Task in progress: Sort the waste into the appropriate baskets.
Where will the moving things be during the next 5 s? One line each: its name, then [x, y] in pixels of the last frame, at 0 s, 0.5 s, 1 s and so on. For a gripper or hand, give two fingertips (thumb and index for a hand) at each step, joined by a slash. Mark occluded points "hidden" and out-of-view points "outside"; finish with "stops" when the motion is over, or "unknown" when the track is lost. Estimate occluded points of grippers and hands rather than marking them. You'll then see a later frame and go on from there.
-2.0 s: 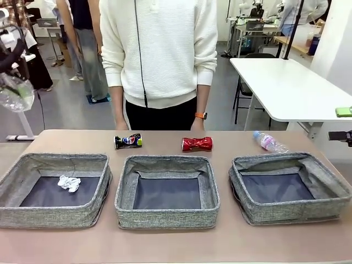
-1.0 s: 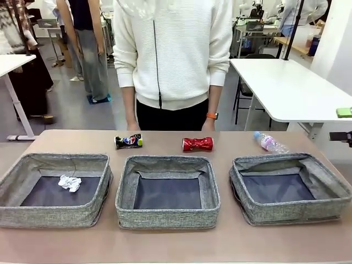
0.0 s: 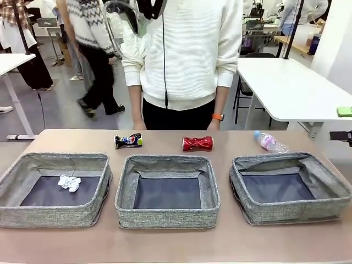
crushed clear plastic cup: [129, 30] [129, 30] [154, 44] [159, 46] [159, 46] [159, 46] [159, 46] [159, 46] [160, 48] [156, 197] [158, 218]
hand on the left: [145, 133]/[141, 139] [147, 133]/[142, 139] [147, 133]/[142, 139] [147, 133]/[142, 139] [147, 133]/[142, 139] [147, 133]/[142, 139] [169, 117]/[172, 125] [172, 125]/[166, 138] [172, 130]/[163, 144] outside outside
robot's left gripper: [143, 37]/[140, 36] [145, 37]/[141, 36] [168, 51]/[164, 50] [170, 50]/[166, 49] [170, 50]/[166, 48] [170, 50]/[166, 49] [170, 50]/[167, 49] [170, 50]/[167, 49] [171, 52]/[167, 51] [165, 175]/[162, 174] [162, 209]/[159, 208]

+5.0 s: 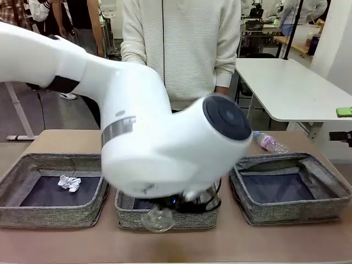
crushed clear plastic cup: [158, 218] [166, 202] [170, 197] stops
hand on the left: outside outside outside outside outside outside [131, 133]/[126, 139] [128, 133]/[124, 140] [128, 133]/[124, 140] [136, 133]/[131, 140] [141, 133]/[137, 140]
hand on the right: outside [206, 133]/[211, 140] [206, 133]/[211, 140] [206, 133]/[211, 140] [203, 133]/[208, 140] [195, 133]/[200, 139] [190, 132]/[195, 139] [188, 133]/[193, 139] [190, 133]/[195, 139] [191, 122]/[191, 129] [193, 111]/[193, 120]
robot's left gripper: [162, 209]/[159, 208] [170, 188]/[168, 187] [185, 188]/[154, 188] [179, 182]/[154, 183] [186, 171]/[154, 176] [196, 134]/[168, 153] [101, 124]/[89, 147] [52, 102]/[43, 129] [65, 110]/[54, 135] stops

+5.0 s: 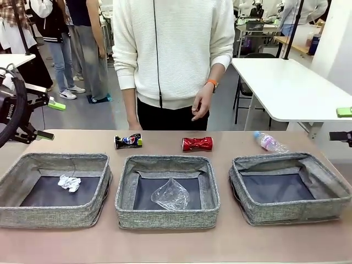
crushed red can: [197, 144] [197, 144] [197, 144] [197, 144] [197, 144] [197, 144] [197, 144] [197, 144] [197, 145] [200, 142] [212, 136]
hand on the right: [193, 111]/[193, 120] [191, 108]/[199, 124] [190, 108]/[200, 125] [190, 108]/[199, 125] [189, 109]/[199, 125] [189, 109]/[199, 125] [188, 108]/[197, 125] [186, 108]/[196, 125] [185, 107]/[195, 124] [184, 106]/[194, 123] [185, 110]/[195, 125]
robot's right gripper: [330, 136]/[337, 113] [328, 136]/[335, 113] [246, 126]/[233, 122] [234, 131]/[221, 135] [236, 124]/[230, 138] [214, 127]/[214, 140] [208, 140]/[209, 151] [201, 144]/[201, 155] [197, 147]/[197, 151] [199, 147]/[199, 148] [203, 146]/[202, 147]

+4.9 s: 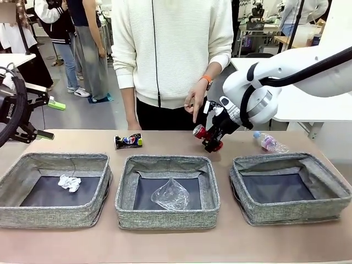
crushed red can: [208, 138] [227, 126] [251, 119] [252, 119] [223, 93] [173, 64] [169, 40] [175, 36] [180, 32] stops
hand on the left: [140, 133]/[136, 140] [135, 133]/[131, 139] [130, 133]/[125, 139] [129, 133]/[124, 139] [132, 133]/[127, 139] [134, 133]/[129, 139] [142, 133]/[137, 139] [144, 132]/[139, 139] stops
hand on the right: [185, 106]/[195, 123] [187, 127]/[194, 135] [194, 131]/[199, 138] [193, 132]/[198, 139] [195, 133]/[200, 139] [197, 133]/[202, 139] [202, 133]/[207, 139] [203, 133]/[208, 139] [204, 133]/[209, 139] [198, 128]/[199, 133] [205, 123]/[209, 129]
robot's right gripper: [202, 147]/[202, 148] [216, 139]/[216, 140] [255, 129]/[253, 129] [252, 134]/[250, 134] [222, 105]/[219, 106] [163, 93]/[160, 93] [175, 63]/[172, 63] [182, 55]/[179, 55] stops

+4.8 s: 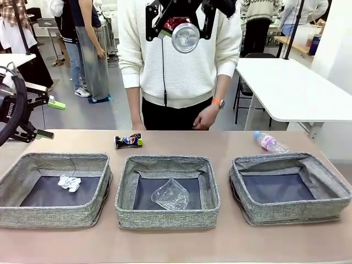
crushed red can: [180, 32] [180, 32] [185, 34] [246, 58] [332, 121] [331, 160] [308, 149] [294, 156] [273, 181] [270, 186] [271, 186]
hand on the left: [146, 132]/[141, 139] [145, 132]/[140, 139] [145, 132]/[140, 139] [145, 132]/[140, 139] [145, 132]/[140, 139] [145, 132]/[140, 139] [146, 132]/[141, 139] [145, 132]/[140, 139] [145, 132]/[140, 139] [139, 132]/[134, 139] [133, 133]/[128, 140]
hand on the right: [194, 125]/[193, 129] [221, 120]/[233, 129] [237, 119]/[258, 131] [238, 121]/[259, 134] [239, 121]/[261, 134] [240, 120]/[262, 133] [240, 119]/[262, 133] [238, 119]/[261, 133] [239, 119]/[261, 133] [205, 108]/[205, 113] [196, 123]/[198, 128]
robot's right gripper: [181, 58]/[178, 58] [181, 58]/[178, 58] [181, 58]/[178, 58] [242, 73]/[239, 73] [342, 159]/[339, 159] [322, 171]/[319, 170] [300, 160]/[291, 156] [308, 157]/[284, 147] [311, 149]/[284, 138] [302, 129]/[273, 113] [317, 109]/[293, 79]

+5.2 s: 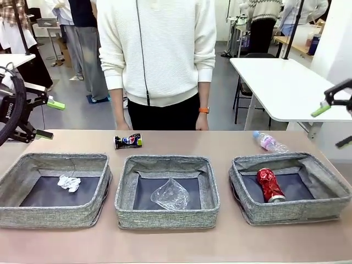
hand on the left: [130, 133]/[125, 140] [130, 133]/[125, 140] [131, 133]/[126, 139] [136, 128]/[130, 135] [137, 117]/[129, 127] [139, 111]/[128, 123] stops
hand on the right: [196, 131]/[201, 138] [194, 133]/[199, 139] [196, 133]/[201, 139] [200, 133]/[205, 139] [202, 133]/[207, 140] [205, 133]/[210, 140] stops
robot's left gripper: [63, 108]/[52, 134] [63, 108]/[52, 134] [63, 108]/[52, 134] [63, 108]/[52, 134] [63, 108]/[52, 134] [63, 108]/[52, 134] [96, 110]/[82, 124] [151, 139]/[138, 128] [149, 142]/[138, 133] [127, 147]/[124, 134] [130, 145]/[126, 131]
robot's right gripper: [336, 142]/[312, 113] [326, 119]/[301, 90] stops

